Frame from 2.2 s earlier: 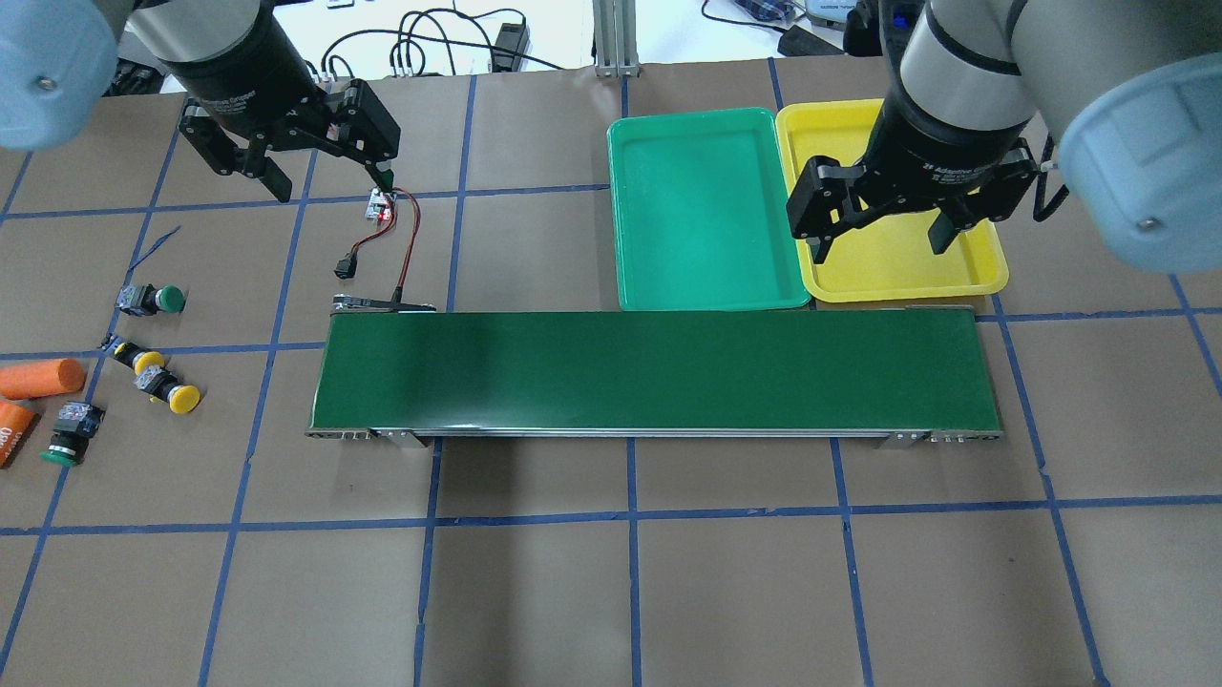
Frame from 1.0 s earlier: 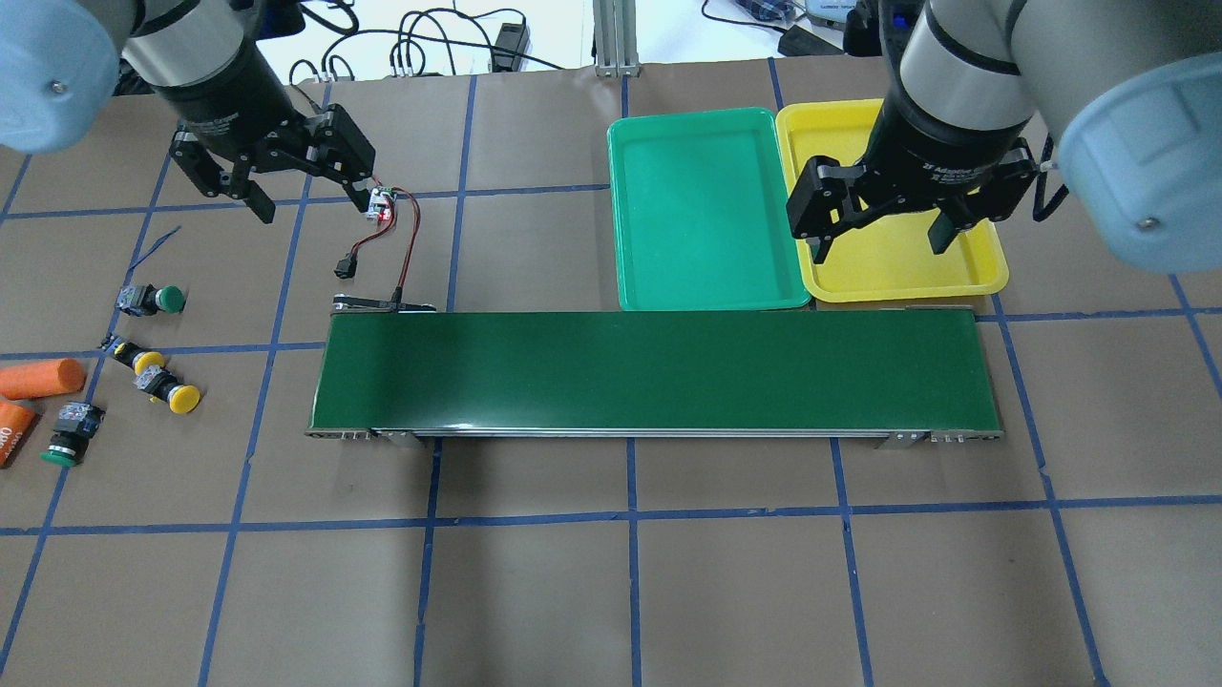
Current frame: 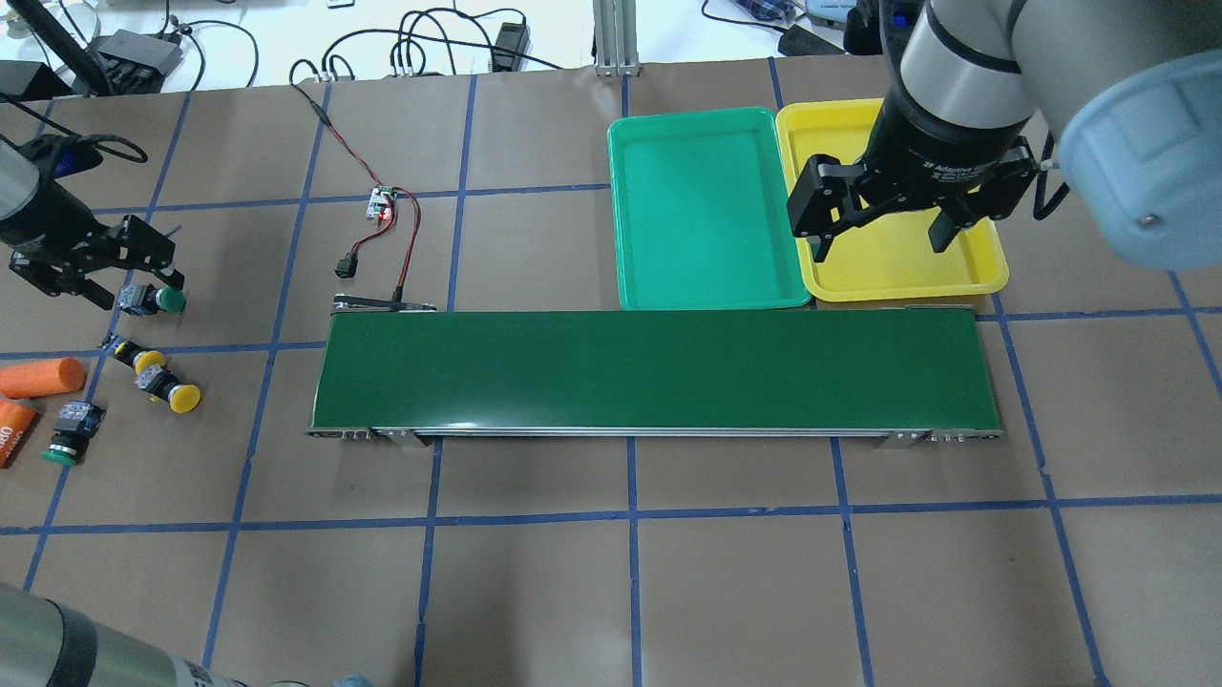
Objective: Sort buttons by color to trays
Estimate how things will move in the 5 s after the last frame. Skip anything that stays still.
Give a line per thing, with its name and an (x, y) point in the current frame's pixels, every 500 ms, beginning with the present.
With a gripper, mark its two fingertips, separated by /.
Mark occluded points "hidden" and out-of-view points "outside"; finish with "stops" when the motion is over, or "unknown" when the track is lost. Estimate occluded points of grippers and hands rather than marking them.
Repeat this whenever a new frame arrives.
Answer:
yellow push button: (168, 389) (168, 389) (168, 389) (168, 389) (173, 385) (205, 361) (244, 345) (306, 351) (366, 357) (381, 361) (396, 365)
robot's left gripper: (114, 307)/(180, 289) (118, 357)/(183, 337) (112, 380)/(175, 356) (122, 398)/(183, 373) (138, 401)/(183, 383) (146, 384)/(175, 372) (247, 343)/(278, 329) (329, 353)/(358, 333) (348, 376)/(375, 354) (344, 381)/(386, 345) (267, 338)/(336, 299)
robot's right gripper: (820, 254)/(928, 246) (820, 254)/(928, 246) (820, 254)/(928, 246) (820, 254)/(928, 246) (820, 254)/(928, 247) (820, 254)/(928, 246) (819, 254)/(928, 246) (820, 254)/(928, 247) (820, 255)/(929, 247) (833, 236)/(942, 232) (852, 221)/(962, 221)

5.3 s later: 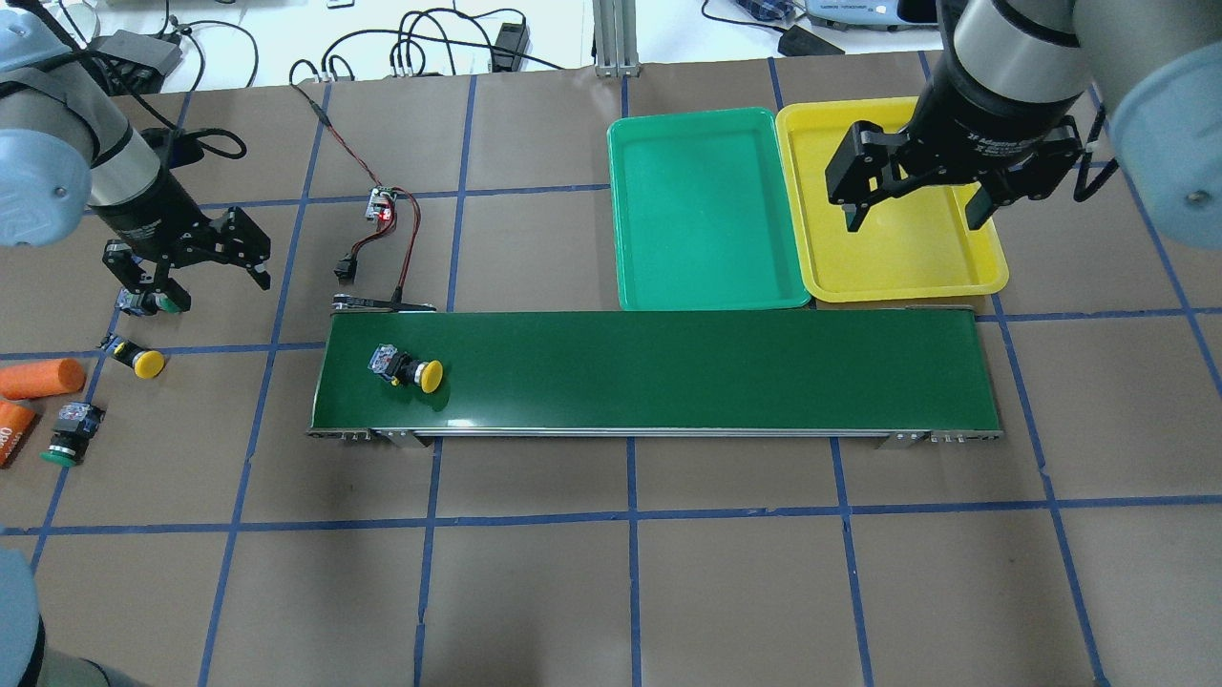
yellow push button: (407, 368) (421, 370) (435, 370) (448, 370) (462, 370) (476, 370) (489, 370) (501, 370) (514, 370) (528, 370) (539, 370)
orange cylinder: (40, 378) (40, 378) (40, 378) (40, 378) (48, 373) (47, 363) (97, 316) (242, 311) (352, 348) (387, 366) (399, 363)
robot's left gripper: (192, 307)/(265, 287) (102, 294)/(163, 301) (4, 332)/(47, 356) (1, 358)/(30, 391) (25, 369)/(49, 401) (39, 374)/(51, 394) (61, 323)/(69, 347) (229, 312)/(230, 342) (352, 343)/(351, 378) (371, 352)/(369, 398) (302, 294)/(311, 361)
robot's right gripper: (854, 223)/(964, 222) (855, 237)/(963, 230) (854, 243)/(961, 231) (857, 260)/(960, 241) (859, 316)/(947, 277) (860, 362)/(919, 299) (858, 405)/(895, 331) (865, 414)/(878, 339) (869, 406)/(876, 334) (853, 416)/(855, 344) (850, 418)/(847, 346)

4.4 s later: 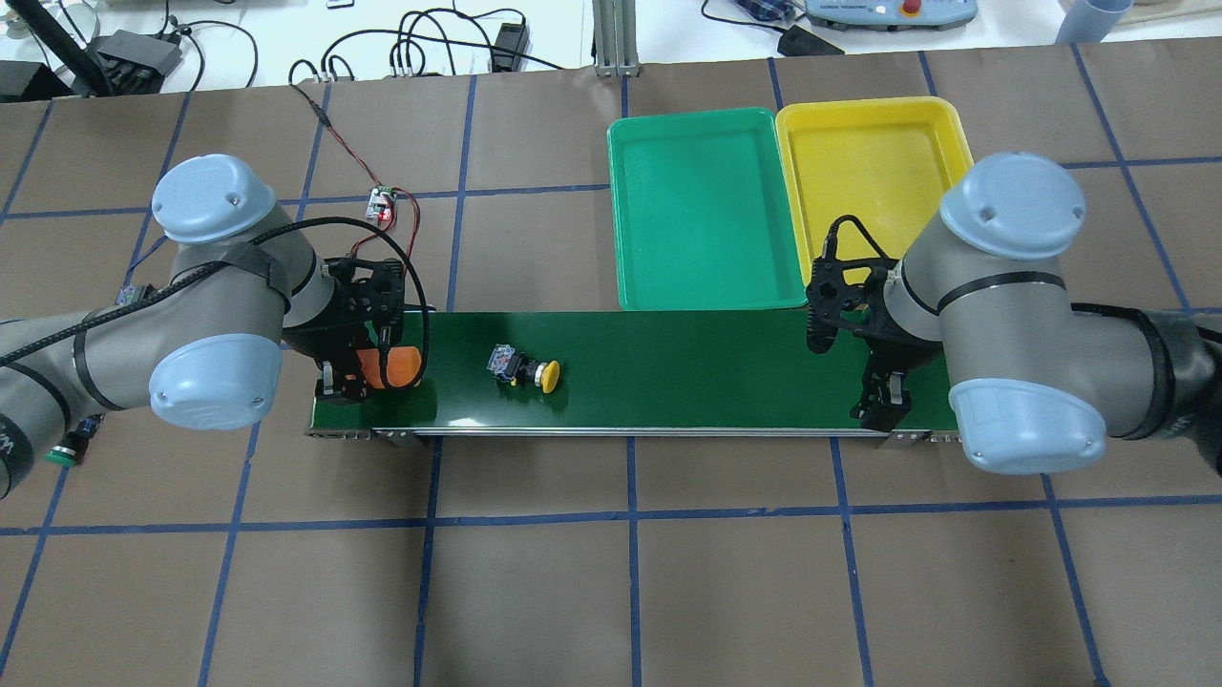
yellow push button: (525, 370) (536, 370) (548, 370) (565, 370) (577, 370) (591, 370) (605, 370) (617, 370) (629, 370) (643, 370) (657, 370)
orange cylinder: (384, 366) (397, 365) (406, 357) (424, 355) (436, 360) (450, 361) (464, 361) (476, 361) (488, 361) (502, 361) (516, 361)
green push button: (151, 300) hidden (151, 300) (151, 300) (151, 300) (151, 300) (151, 300) (153, 295) (177, 268) (273, 287) (344, 328)
robot's left gripper: (371, 356)/(369, 394) (337, 306)/(342, 375) (196, 258)/(210, 316) (161, 224)/(176, 272) (166, 231)/(179, 273) (148, 254)/(158, 295) (146, 277)/(157, 314) (152, 292)/(158, 310) (164, 263)/(168, 282) (295, 283)/(296, 308) (375, 336)/(376, 364)
robot's right gripper: (858, 413)/(862, 340) (850, 420)/(850, 348) (849, 415)/(840, 343) stops

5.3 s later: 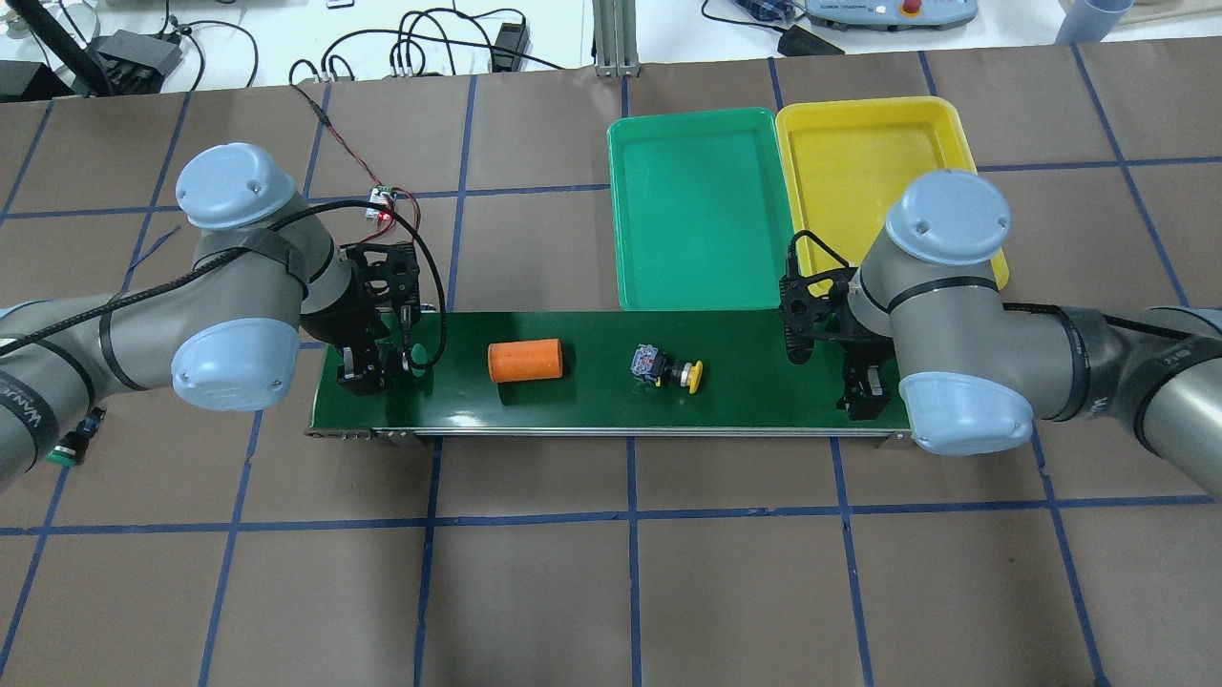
yellow push button: (666, 370) (682, 370) (696, 370) (710, 370) (724, 370) (738, 370) (752, 370) (767, 370) (782, 370) (796, 368) (810, 368)
orange cylinder: (525, 361) (539, 361) (553, 361) (567, 361) (581, 361) (595, 361) (609, 361) (624, 361) (639, 361) (652, 361) (666, 361)
green push button: (393, 357) (406, 360) (418, 361) (431, 361) (445, 361) (459, 361) (473, 361) (488, 361) (502, 361) (515, 361) (529, 361)
yellow push button: hidden hidden (136, 357) (136, 357) (140, 355) (149, 350) (158, 345) (201, 320) (275, 304) (367, 327) (413, 359)
robot's left gripper: (383, 340)/(385, 384) (346, 306)/(353, 372) (179, 291)/(184, 352) (103, 301)/(107, 357) (123, 325)/(125, 376) (129, 338)/(130, 387) (138, 355)/(139, 376) (154, 328)/(154, 348) (266, 309)/(264, 332) (346, 334)/(344, 358) (380, 344)/(376, 382)

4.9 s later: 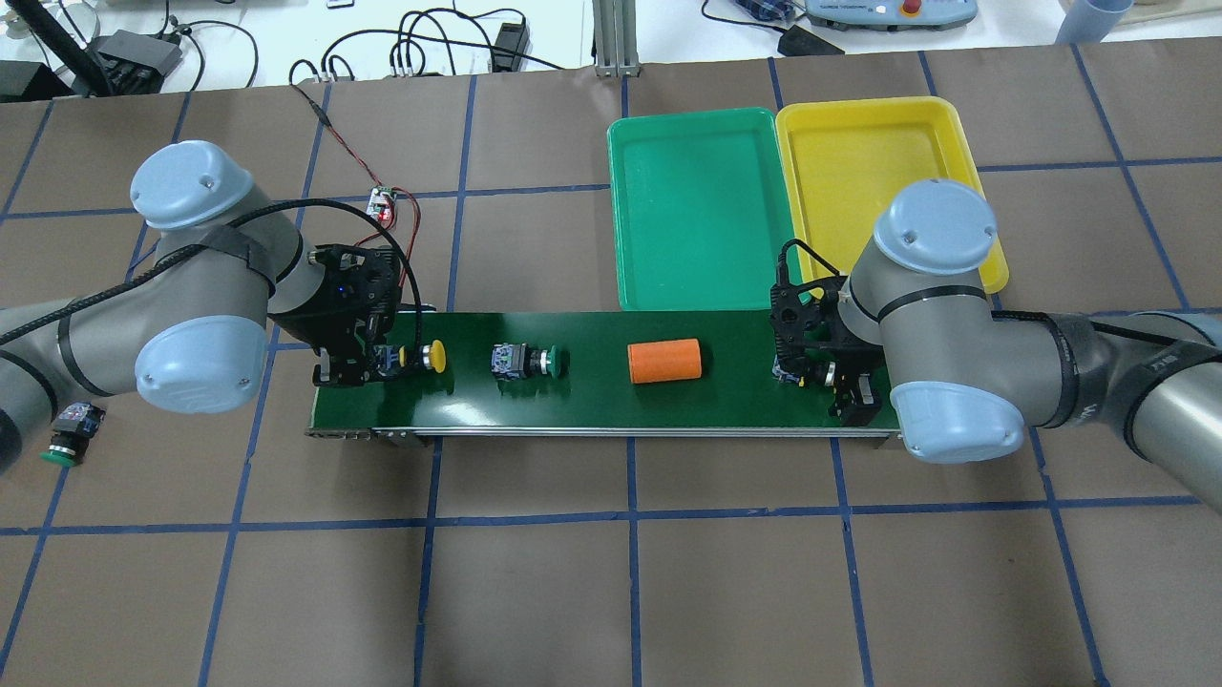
yellow push button: (808, 368) (820, 367) (832, 338) (869, 303) (913, 268) (942, 241) (945, 235) hidden hidden hidden hidden
orange cylinder: (664, 361) (678, 361) (692, 361) (707, 361) (723, 361) (738, 361) (752, 361) (769, 361) (785, 361) (799, 361) (811, 361)
green push button: (527, 361) (541, 361) (553, 361) (568, 361) (582, 361) (596, 361) (610, 361) (626, 361) (641, 361) (656, 361) (668, 361)
yellow push button: (410, 359) (425, 357) (437, 358) (451, 359) (466, 359) (480, 359) (495, 359) (510, 359) (525, 359) (539, 359) (552, 359)
green push button: (71, 433) (71, 433) (71, 433) (71, 433) (71, 433) (71, 433) (71, 433) (74, 435) (81, 416) (134, 391) (232, 377)
robot's left gripper: (378, 347)/(374, 378) (370, 320)/(369, 387) (233, 309)/(242, 373) (118, 322)/(147, 372) (79, 356)/(121, 388) (67, 389)/(116, 408) (57, 413)/(110, 423) (62, 431)/(103, 437) (64, 419)/(91, 424) (108, 361)/(134, 366) (262, 316)/(289, 318)
robot's right gripper: (835, 411)/(825, 344) (836, 401)/(828, 353) (844, 366)/(841, 341) (878, 270)/(876, 246) (959, 233)/(956, 210) (975, 242)/(968, 205) (977, 263)/(963, 201) (958, 326)/(939, 260) (913, 387)/(891, 319) (873, 402)/(859, 333) (863, 406)/(852, 337)

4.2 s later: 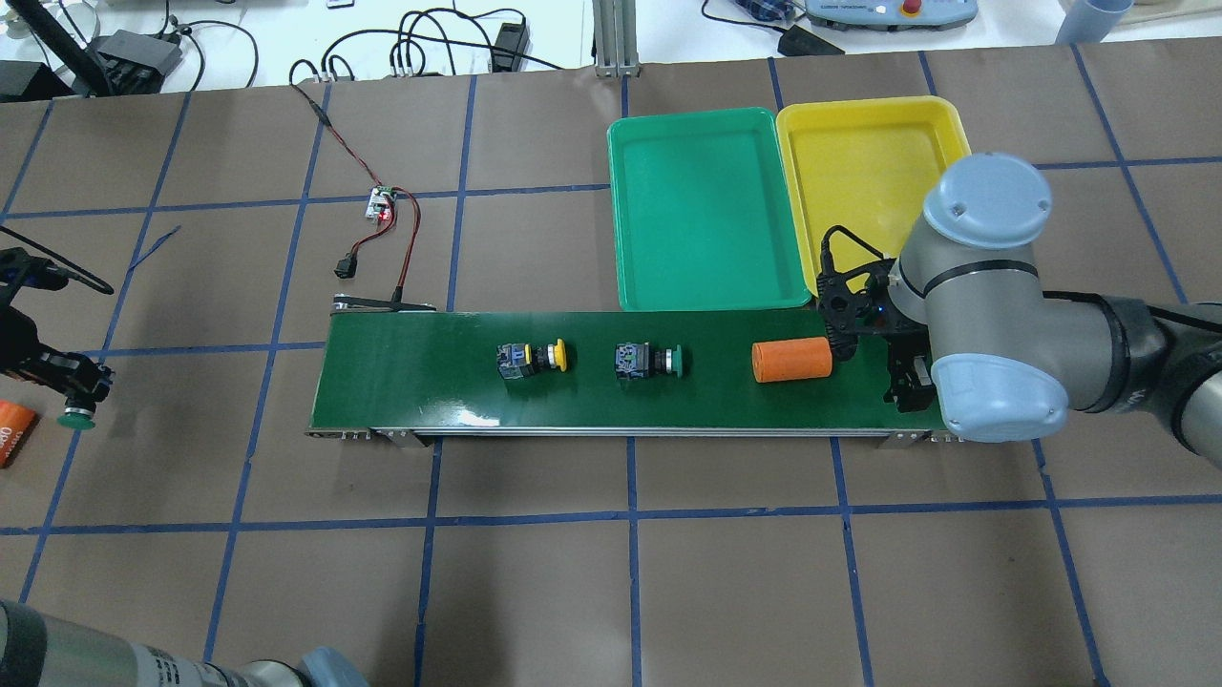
orange cylinder: (792, 361) (805, 361) (818, 361) (830, 361) (849, 361) (865, 361) (878, 361) (890, 361) (906, 361) hidden hidden
green push button: (649, 361) (662, 361) (675, 361) (687, 361) (707, 361) (725, 361) (741, 361) (756, 361) (770, 361) (785, 361) (801, 361)
yellow push button: (533, 359) (545, 359) (558, 359) (571, 359) (589, 359) (607, 359) (621, 359) (636, 359) (651, 359) (666, 359) (681, 359)
green push button: (84, 399) (182, 384) (281, 370) (379, 355) (403, 361) (423, 365) (438, 365) (453, 365) (467, 365) (481, 365) (496, 365)
orange cylinder with print: (6, 433) (6, 433) (6, 433) (6, 433) (6, 433) (6, 433) (6, 433) (6, 433) (9, 435) (96, 396) (206, 346)
robot's left gripper: (74, 394)/(100, 398) (177, 323)/(203, 328) (324, 330)/(352, 330) (377, 357)/(409, 355) (321, 335)/(390, 331) (130, 326)/(198, 326) outside/(50, 388) outside/(17, 431) outside/(30, 441) (2, 422)/(30, 428) (134, 311)/(165, 317)
robot's right gripper: (891, 396)/(874, 328) (864, 405)/(853, 336) stops

